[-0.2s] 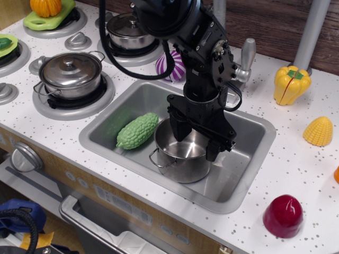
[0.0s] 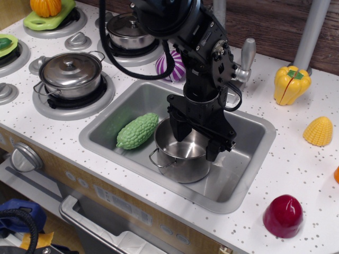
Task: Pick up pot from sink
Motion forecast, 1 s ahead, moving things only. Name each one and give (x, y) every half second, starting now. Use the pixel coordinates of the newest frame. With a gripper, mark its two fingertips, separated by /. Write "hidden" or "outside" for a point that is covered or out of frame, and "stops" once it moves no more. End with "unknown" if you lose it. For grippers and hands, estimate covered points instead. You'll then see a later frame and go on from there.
black robot gripper: (180, 141)/(211, 161) (186, 152)/(215, 171) (191, 165)/(208, 179)

